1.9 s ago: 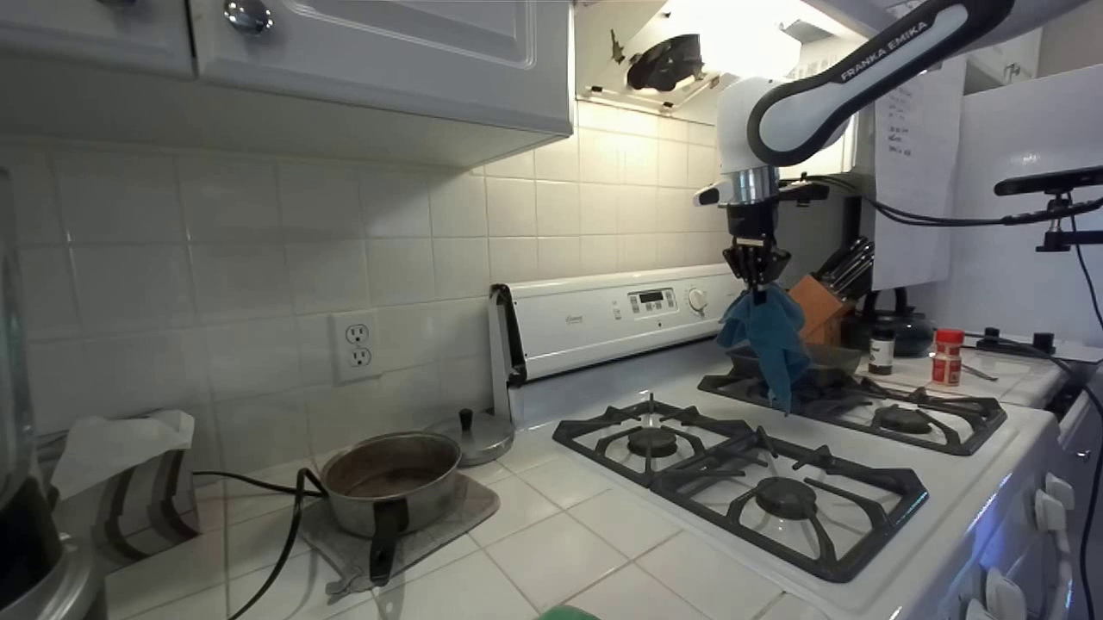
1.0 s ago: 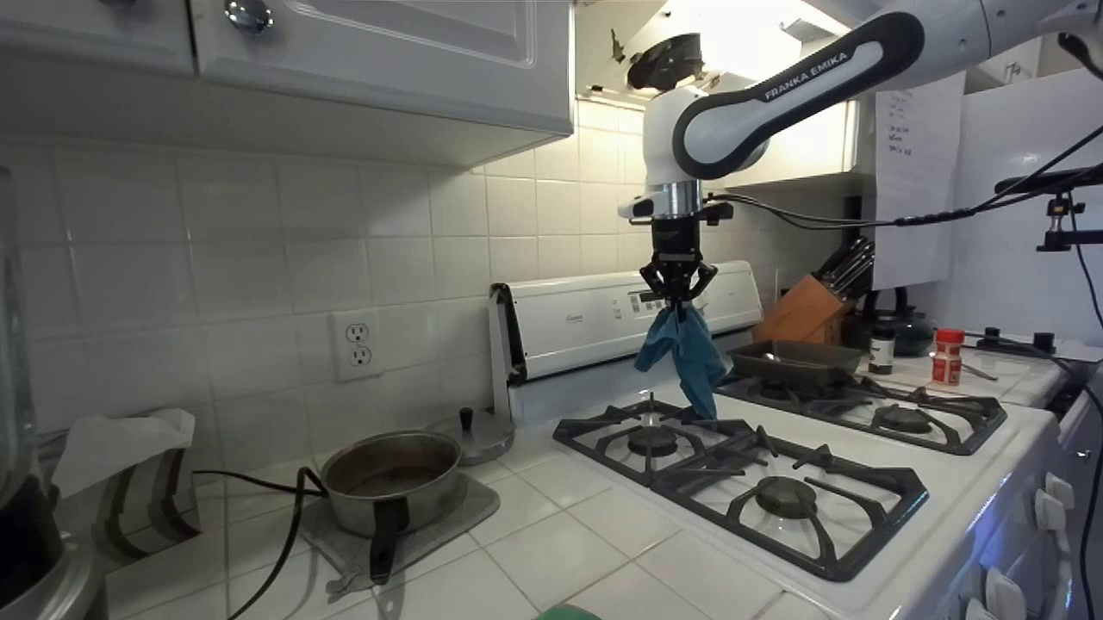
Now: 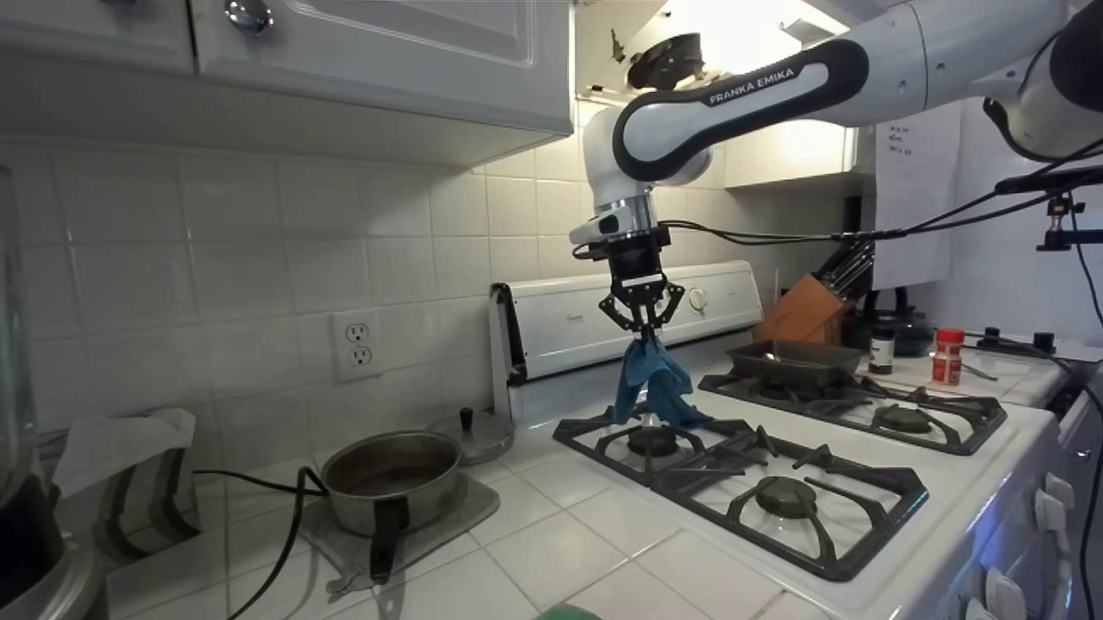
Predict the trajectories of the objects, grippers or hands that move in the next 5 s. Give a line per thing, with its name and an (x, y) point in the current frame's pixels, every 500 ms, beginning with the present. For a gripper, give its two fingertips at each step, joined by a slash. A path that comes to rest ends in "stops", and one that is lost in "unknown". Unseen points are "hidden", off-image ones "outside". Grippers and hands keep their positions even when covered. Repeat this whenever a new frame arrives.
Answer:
blue cloth: (655, 382) (658, 388) (658, 389) (657, 392) (652, 399) (646, 405) (634, 412) (619, 420) (617, 431) (617, 444) (613, 446)
gripper: (651, 355)/(655, 354) (656, 363)/(660, 362) (655, 358)/(659, 357) (655, 363)/(659, 362) (650, 375)/(655, 374) (643, 379)/(647, 378) (636, 385)/(640, 384) (612, 391)/(616, 391) (608, 410)/(613, 411) (609, 424)/(614, 425) (607, 420)/(612, 421)

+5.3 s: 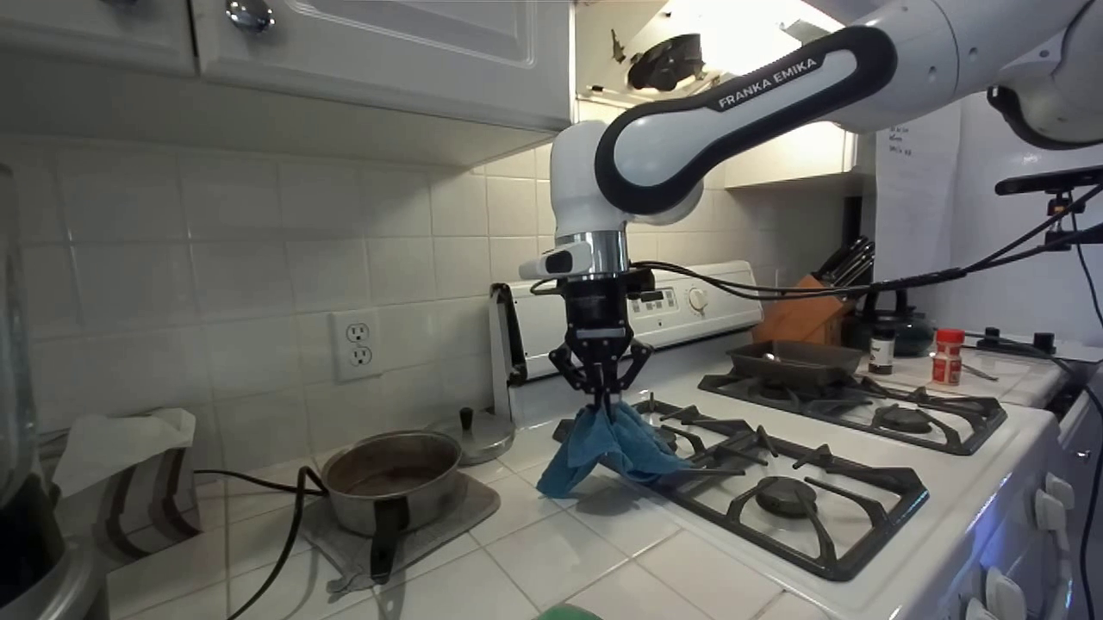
blue cloth: (610, 448) (598, 453) (593, 460) (593, 460) (594, 469) (596, 484) stops
gripper: (604, 424)/(609, 424) (593, 433)/(598, 432) (591, 437)/(596, 437) (591, 437)/(596, 437) (587, 438)/(601, 437) (580, 460)/(635, 452) (622, 472)/(695, 447) (638, 454)/(703, 427) (603, 445)/(667, 426) (603, 446)/(666, 427) (587, 448)/(651, 433)

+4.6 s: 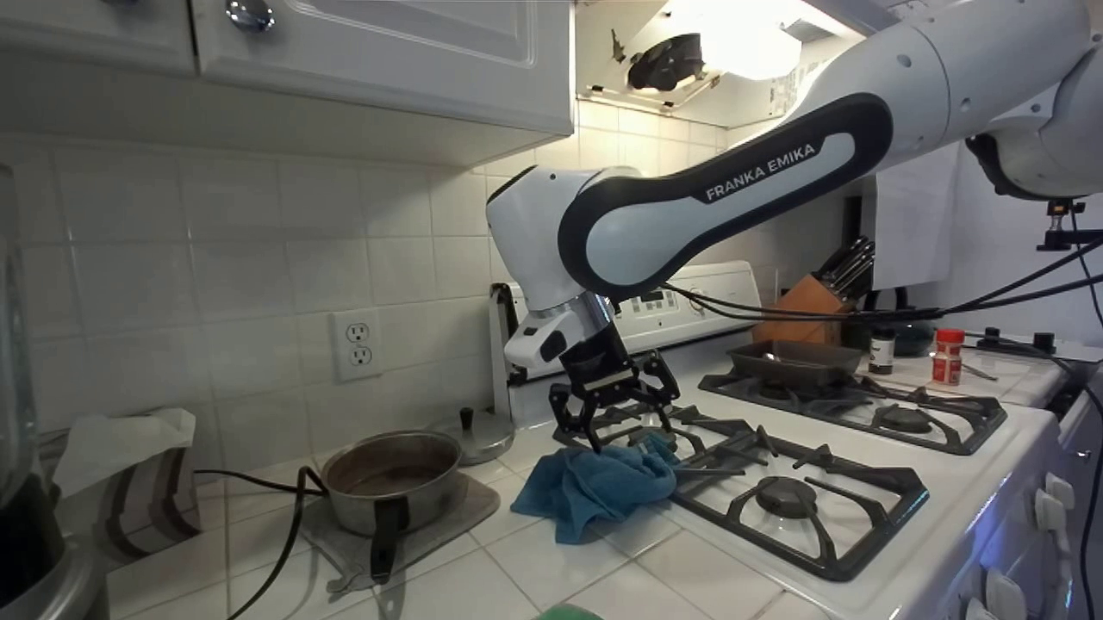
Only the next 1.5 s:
gripper: (602, 447)/(665, 429) (581, 447)/(644, 432) (558, 466)/(619, 446) (574, 486)/(609, 470)

